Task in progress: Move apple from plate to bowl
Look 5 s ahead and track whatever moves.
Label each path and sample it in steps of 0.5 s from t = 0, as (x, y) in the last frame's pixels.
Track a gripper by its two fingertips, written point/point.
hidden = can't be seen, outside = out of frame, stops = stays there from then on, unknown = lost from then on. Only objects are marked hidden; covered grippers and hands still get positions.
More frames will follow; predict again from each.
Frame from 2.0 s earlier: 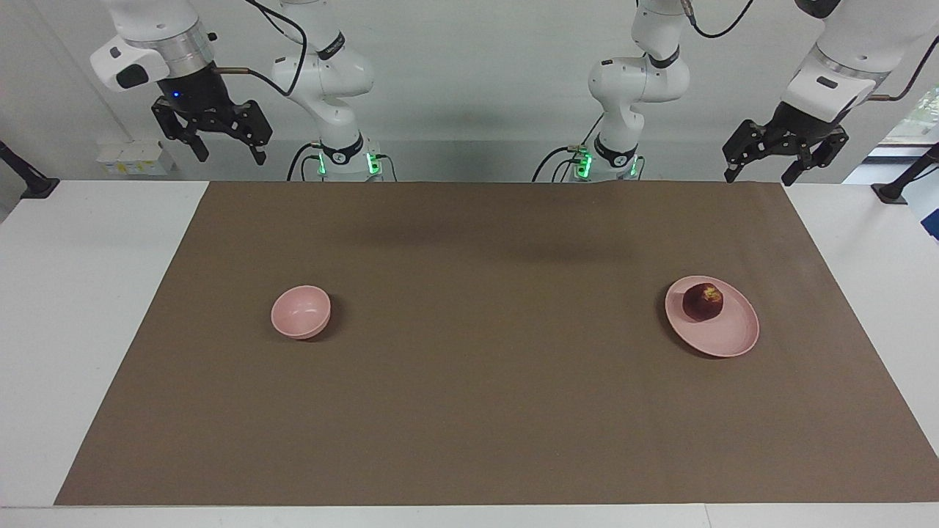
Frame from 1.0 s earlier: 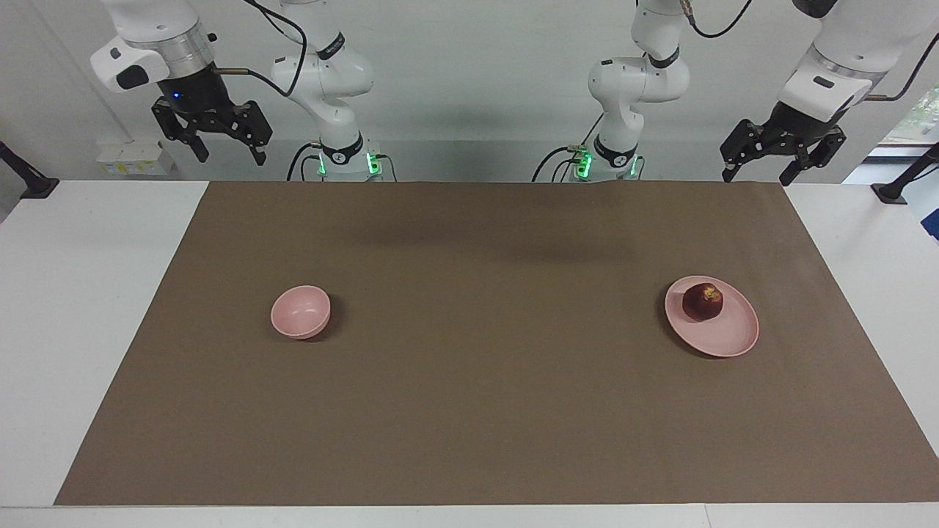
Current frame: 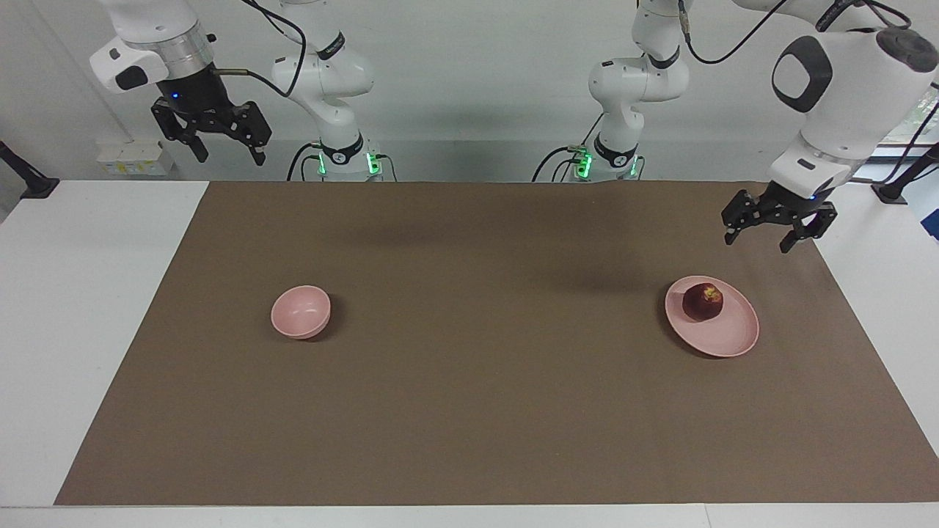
dark red apple: (703, 301) (703, 301) (702, 301) (704, 301) (709, 301) (686, 298) (595, 292) (525, 272) (468, 245) (460, 242) (458, 245)
robot's left gripper: (722, 250)/(772, 257) (695, 285)/(739, 291) (680, 302)/(721, 305) (691, 304)/(720, 306) (711, 306)/(741, 307) (683, 300)/(711, 304) (588, 290)/(612, 297) (518, 268)/(540, 279) (458, 233)/(482, 252) stops
robot's right gripper: (206, 158)/(260, 161) (208, 158)/(261, 161) (231, 195)/(281, 196) (283, 224)/(329, 225) (315, 227)/(358, 229) (374, 223)/(412, 230) (407, 227)/(433, 242) (438, 238)/(446, 265) (443, 251)/(446, 282) (438, 247)/(439, 280) (441, 240)/(443, 273)

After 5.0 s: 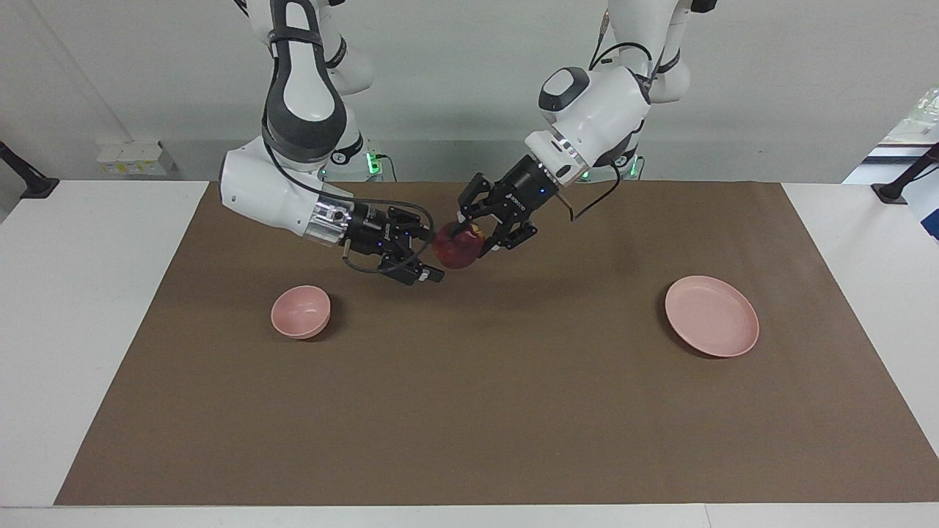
dark red apple: (458, 245) (456, 246) (453, 244) (446, 246) (426, 256) (383, 271) (331, 282) (302, 285) (294, 290) (295, 297) (294, 300)
robot's left gripper: (452, 235)/(476, 254) (450, 237)/(473, 256) (445, 235)/(468, 254) (443, 227)/(474, 254) (467, 240)/(501, 264) (530, 267)/(572, 284) (592, 280)/(638, 289) (628, 258)/(677, 265) (660, 225)/(714, 228) (689, 176)/(744, 177) (692, 157)/(746, 158)
robot's right gripper: (441, 242)/(442, 275) (445, 233)/(448, 265) (458, 233)/(462, 258) (449, 237)/(454, 263) (425, 250)/(434, 271) (382, 265)/(403, 280) (330, 278)/(361, 285) (285, 282)/(316, 288) (284, 288)/(313, 293) (285, 295)/(314, 300) (284, 299)/(313, 304)

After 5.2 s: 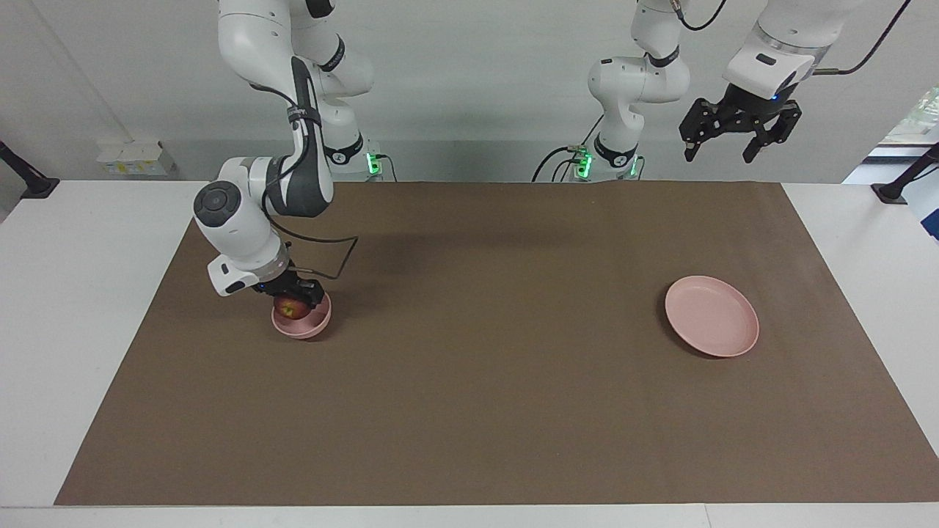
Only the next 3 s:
robot's left gripper: (693, 157)/(747, 158) (713, 153)/(767, 157) (723, 150)/(777, 155) stops
robot's right gripper: (283, 301)/(313, 307) (285, 306)/(318, 312) (278, 304)/(318, 311) (249, 239)/(297, 245) (230, 162)/(281, 166) (218, 161)/(270, 166) (217, 161)/(270, 166)

